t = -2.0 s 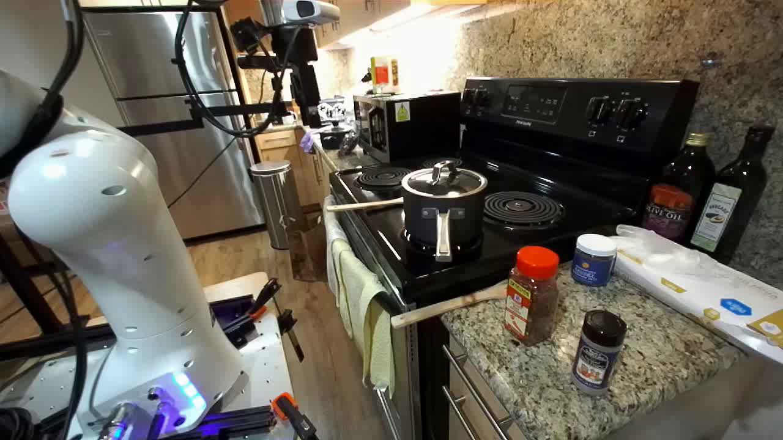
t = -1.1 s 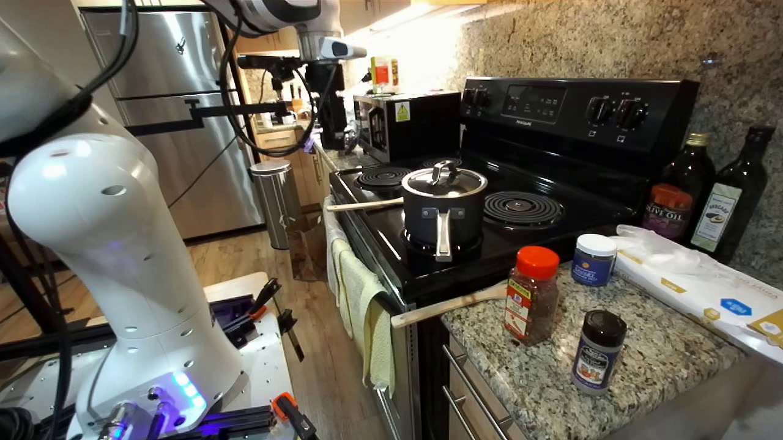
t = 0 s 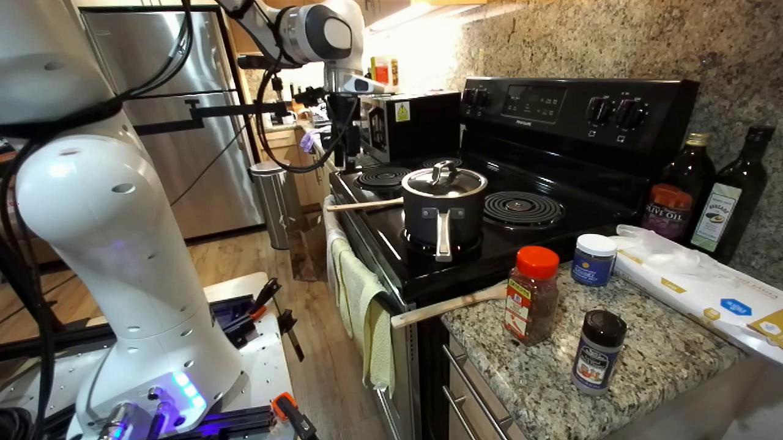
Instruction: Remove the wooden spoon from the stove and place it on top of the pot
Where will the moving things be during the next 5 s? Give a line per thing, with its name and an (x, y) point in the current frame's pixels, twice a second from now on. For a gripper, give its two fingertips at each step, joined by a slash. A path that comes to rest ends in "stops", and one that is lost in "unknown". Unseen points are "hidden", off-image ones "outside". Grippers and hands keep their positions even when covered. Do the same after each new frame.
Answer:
light wooden spoon: (382, 203) (382, 203) (382, 203) (381, 202) (381, 198) (382, 188) (382, 179) (393, 160) (400, 153) (417, 141) (442, 129)
gripper: (350, 172)/(340, 167) (355, 204)/(345, 196) (360, 219)/(347, 211) (357, 215)/(347, 210) (354, 207)/(350, 205) (353, 194)/(350, 192) (353, 193)/(350, 191) (362, 170)/(361, 167) (365, 163)/(365, 160) (376, 154)/(378, 150) (402, 138)/(408, 134)

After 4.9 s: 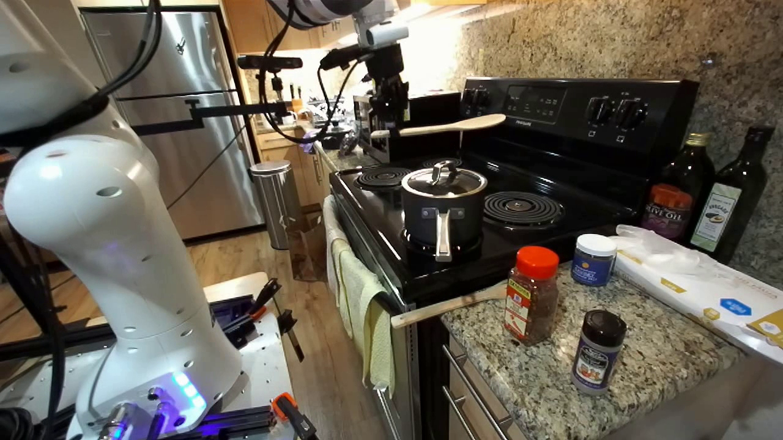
light wooden spoon: (440, 127) (445, 134) (447, 143) (449, 153) (453, 161) (461, 161) (499, 198) (653, 341) (673, 379) (665, 377) (664, 376)
gripper: (396, 137)/(401, 133) (401, 141)/(407, 137) (398, 155)/(404, 151) (399, 155)/(406, 152) (407, 160)/(414, 157) (416, 159)/(423, 156) (412, 162)/(429, 154) (409, 159)/(432, 148) (404, 146)/(423, 132) (361, 123)/(382, 110) (314, 109)/(334, 101)

